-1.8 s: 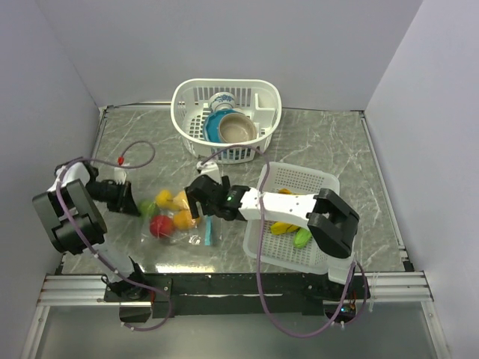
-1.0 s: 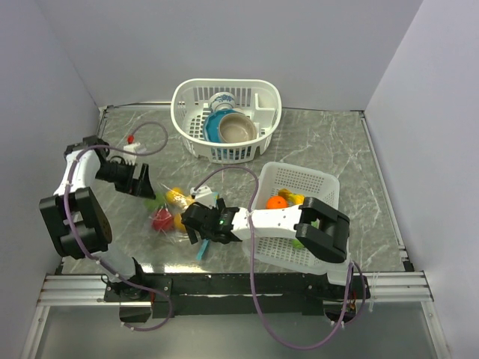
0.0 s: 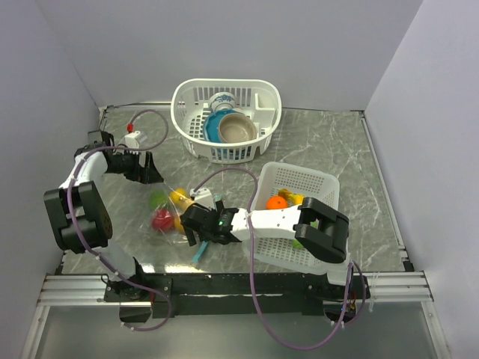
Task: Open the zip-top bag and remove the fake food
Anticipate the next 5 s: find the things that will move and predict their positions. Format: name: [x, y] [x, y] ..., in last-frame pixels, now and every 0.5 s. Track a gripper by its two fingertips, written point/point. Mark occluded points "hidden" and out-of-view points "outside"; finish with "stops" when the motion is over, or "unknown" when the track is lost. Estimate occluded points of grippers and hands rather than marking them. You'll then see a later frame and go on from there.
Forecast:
clear zip-top bag with blue seal: [178, 218] [179, 218] [177, 216] [175, 212] [174, 210] [168, 213] [162, 217] [160, 220] [161, 218] [165, 214] [164, 212]
red apple: [162, 220] [161, 220] [160, 219] [162, 217] [161, 216] [156, 216] [150, 216] stops
round green fruit: [158, 200] [158, 200] [157, 197] [155, 197] [154, 197] [155, 196] [158, 195] [157, 197] [157, 196] [154, 195] [152, 193]
pale yellow lemon: [186, 206] [185, 207] [185, 207] [190, 200] [192, 197] [190, 203] hidden [177, 215] [179, 215] [188, 211] [188, 210]
yellow-orange mango: [184, 223] [184, 222] [183, 219] [185, 216] [184, 214] [179, 217] [170, 223] [163, 232] [166, 229] [169, 226] [168, 223]
robot's left gripper: [149, 175]/[164, 180] [161, 183]/[173, 188] [168, 178]/[169, 178] [173, 179]/[173, 179] [158, 184]/[158, 184] [169, 188]/[169, 188] [177, 193]/[177, 193] [180, 199]/[180, 199] [178, 196]/[178, 196] [173, 192]/[173, 192] [172, 190]/[172, 190]
robot's right gripper: [193, 236]/[216, 226] [193, 237]/[216, 228] [192, 236]/[215, 227] [203, 231]/[227, 222] [209, 232]/[232, 223] [196, 227]/[219, 217] [178, 235]/[200, 224] [171, 237]/[192, 226] [171, 248]/[194, 235] [172, 250]/[192, 236] [168, 238]/[189, 225]

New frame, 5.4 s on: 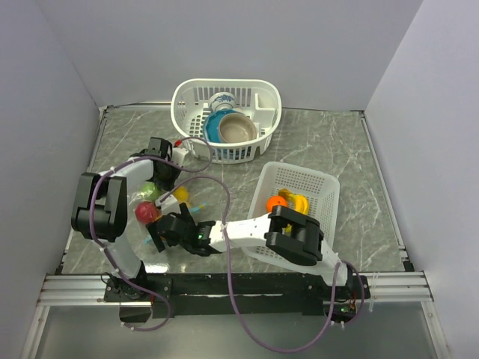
clear zip-top bag with blue seal: [162, 210] [160, 210] [162, 208] [170, 211] [172, 207] [171, 208] [170, 210] [165, 212] [163, 213] [162, 213] [157, 212]
red apple: [147, 213] [146, 216] [153, 218] [165, 225] [165, 219] [161, 215] [157, 218] [150, 216] [146, 215] [146, 215] [141, 213]
round green fruit: [150, 191] [150, 195] [145, 202] [159, 205] [173, 198] [177, 198] [177, 201] [176, 204] hidden [175, 203] [174, 200]
pale yellow lemon: hidden [185, 207] [179, 204] [186, 212] [189, 214] [184, 216] [182, 219] [171, 220] [167, 221] [166, 221] [162, 218]
small bright yellow pear: [180, 195] [181, 195] [172, 190] [182, 193] [196, 197] [196, 199] [194, 200] [192, 205] [193, 207] [195, 206] hidden
yellow-orange mango: [164, 222] [168, 218] [203, 205] hidden hidden hidden [265, 226] [265, 226] hidden [263, 236] [263, 236]
robot's left gripper: [172, 191]/[172, 191] [172, 195]/[172, 195] [161, 190]/[161, 190] [164, 185]/[164, 185] [178, 164]/[178, 164] [169, 189]/[169, 189] [166, 198]/[166, 198] [168, 200]/[168, 200] [169, 201]/[169, 201] [170, 202]/[170, 202] [154, 187]/[174, 196]
robot's right gripper: [157, 237]/[178, 223] [163, 232]/[178, 225] [188, 225]/[205, 218] [243, 208]/[261, 211] [258, 205]/[283, 213] [226, 203]/[254, 206] [203, 224]/[227, 219] [184, 228]/[208, 220] [177, 228]/[200, 218] [180, 222]/[203, 211] [184, 217]/[207, 209]

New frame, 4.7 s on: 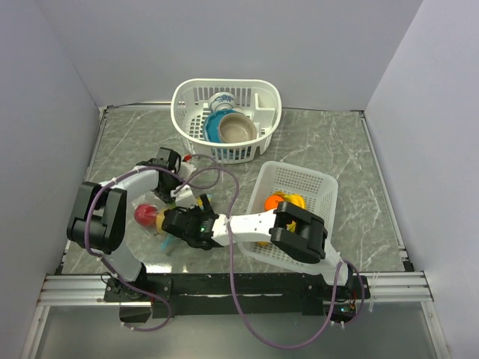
clear zip-top bag with blue seal: [162, 213] [153, 211] [148, 216] [150, 212] [159, 209] [155, 206] [155, 206] [160, 206] [167, 205] [165, 208] [165, 209]
red apple: [146, 215] [137, 212] [138, 224] [140, 220] [153, 214] [157, 212] [157, 213] [169, 214] [190, 213] [186, 210] [184, 209]
round green fruit: [175, 203] [173, 198] [166, 200] [167, 197] [179, 199] [176, 197] [175, 198] [191, 204] [218, 213] [230, 224] hidden
pale yellow lemon: [166, 221] [159, 217] [161, 224] [163, 220] [175, 221] [179, 218] [179, 218] [188, 224] [204, 234] hidden hidden
small bright yellow pear: [195, 204] hidden [182, 202] [182, 203] hidden hidden hidden [239, 171] hidden [266, 217] [266, 215]
yellow-orange mango: [263, 236] [263, 236] [263, 236] [263, 236] [263, 236] [263, 236] [263, 235] [263, 238] [263, 245] [269, 245] [271, 245]
robot's left gripper: [170, 202]/[171, 203] [146, 182]/[165, 187] [136, 212]/[155, 212] [148, 201]/[148, 201] [162, 195]/[162, 195] [156, 195]/[156, 195] [155, 195]/[155, 195] [161, 182]/[161, 182] [165, 197]/[165, 197] [163, 202]/[163, 202] [163, 202]/[163, 202]
robot's right gripper: [181, 220]/[204, 210] [177, 213]/[201, 208] [177, 211]/[201, 208] [193, 220]/[216, 217] [192, 218]/[216, 216] [197, 214]/[218, 213] [205, 205]/[220, 204] [261, 196]/[278, 202] [232, 198]/[259, 200] [199, 231]/[222, 219] [194, 235]/[216, 223]

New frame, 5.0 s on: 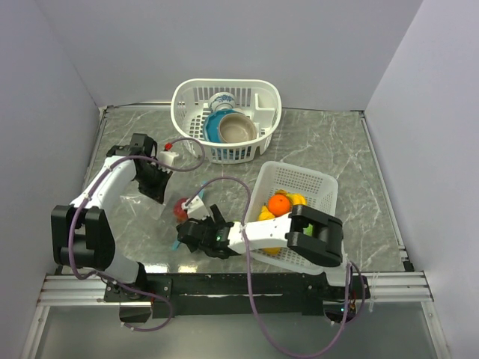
red apple: [184, 209] [182, 211] [181, 211] [181, 211] [180, 211] [179, 211] [178, 211] [178, 211] [176, 214] [173, 216] [172, 216]
round green fruit: hidden [236, 231] [236, 231] hidden hidden hidden hidden [237, 254] [239, 257] [239, 257] [234, 254]
pale yellow lemon: hidden hidden hidden [266, 202] [267, 203] [269, 203] [271, 203] [276, 199] [285, 191] [282, 188] [282, 188]
small bright yellow pear: [266, 215] hidden hidden hidden hidden hidden hidden hidden [285, 212] [275, 210] [277, 211]
yellow-orange mango: [271, 245] [270, 243] [269, 242] [269, 243] [270, 243] [271, 244] [272, 244] [274, 241] [286, 242] [266, 239] [268, 238]
white rectangular perforated basket: [290, 216] [290, 216] [290, 216] [290, 216] [290, 216] [292, 217] [294, 217] [295, 215] [304, 214] [295, 214] [295, 214]
round orange: [279, 205] [279, 205] hidden [284, 205] [285, 205] [287, 205] [289, 206] [292, 203] [302, 204] [297, 204] [297, 204]
yellow banana bunch: [291, 212] [291, 212] [291, 212] [291, 212] [292, 213] [294, 213] [297, 213] [300, 212] [310, 212] stops
green cucumber: [301, 236] [301, 236] [301, 236] [301, 236] [301, 236] [303, 237] [304, 238] hidden [308, 244] [295, 244] [296, 241]
robot's right gripper: [194, 236]/[215, 223] [198, 217]/[218, 209] [253, 196]/[278, 199] [215, 195]/[243, 188] [209, 229]/[230, 216] [217, 228]/[240, 217] [216, 226]/[240, 216] [226, 235]/[246, 222] [224, 245]/[244, 228] [204, 239]/[225, 221] [218, 280]/[242, 263]

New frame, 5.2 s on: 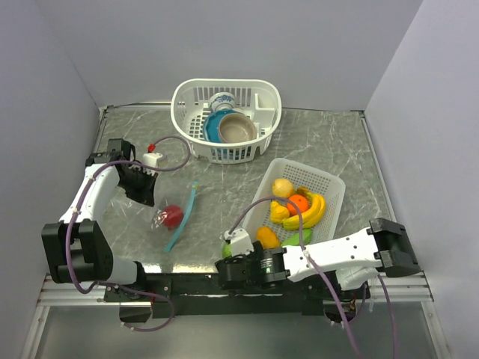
clear zip-top bag with blue seal: [156, 211] [156, 212] [156, 213] [157, 207] [159, 202] [160, 221] [158, 219] [158, 219] [158, 219] stops
red apple: [171, 216] [171, 218] [171, 219] [176, 214] [197, 221] [222, 254] hidden [237, 242] [235, 232] [235, 222] [231, 223]
round green fruit: [233, 253] [238, 253] [239, 255] hidden hidden hidden [283, 205] stops
pale yellow lemon: [282, 188] [289, 181] [291, 177] stops
small bright yellow pear: [278, 212] [282, 204] [285, 199] [286, 199] [286, 199] hidden [286, 195] stops
yellow-orange mango: [268, 238] [274, 223] [275, 215] [275, 215] [275, 216] [272, 217] stops
white rectangular perforated basket: [295, 214] [299, 201] [301, 196] stops
round orange: [297, 204] [301, 197] [303, 192] stops
yellow banana bunch: [308, 210] [311, 204] [313, 200] stops
green cucumber: [297, 240] [301, 230] [303, 225] [304, 224] hidden [303, 226] [304, 226] [304, 226] [304, 226] hidden hidden
robot's left gripper: [154, 204]/[154, 204] [154, 206]/[154, 206] [154, 206]/[154, 206] [154, 206]/[154, 206] [157, 192]/[157, 192] [158, 213]/[158, 213] stops
robot's right gripper: [229, 283]/[254, 270] [244, 252]/[269, 248] [220, 256]/[245, 248] [227, 255]/[243, 248] [259, 191]/[281, 194] [267, 197]/[294, 198] [229, 269]/[252, 253] [222, 265]/[246, 252] [220, 246]/[244, 234] [226, 238]/[249, 228] [223, 226]/[245, 217]

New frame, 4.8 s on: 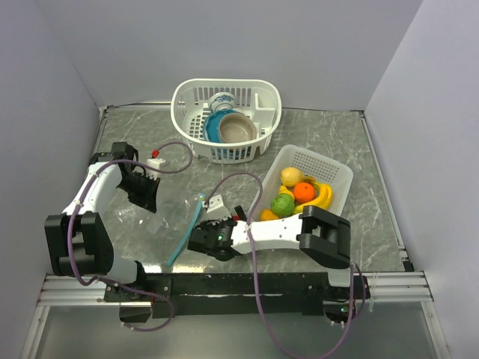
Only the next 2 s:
red apple: [231, 223] hidden hidden [290, 212] [293, 221]
small bright yellow pear: [286, 195] [288, 189] [287, 186] hidden hidden
robot's left gripper: [156, 211]/[156, 211] [156, 211]/[156, 211] [156, 211]/[156, 211] [156, 211]/[156, 211] [146, 196]/[165, 204]
robot's right gripper: [224, 232]/[247, 222] [223, 224]/[245, 215] [222, 220]/[241, 212] [275, 181]/[299, 185] [280, 177]/[307, 183]

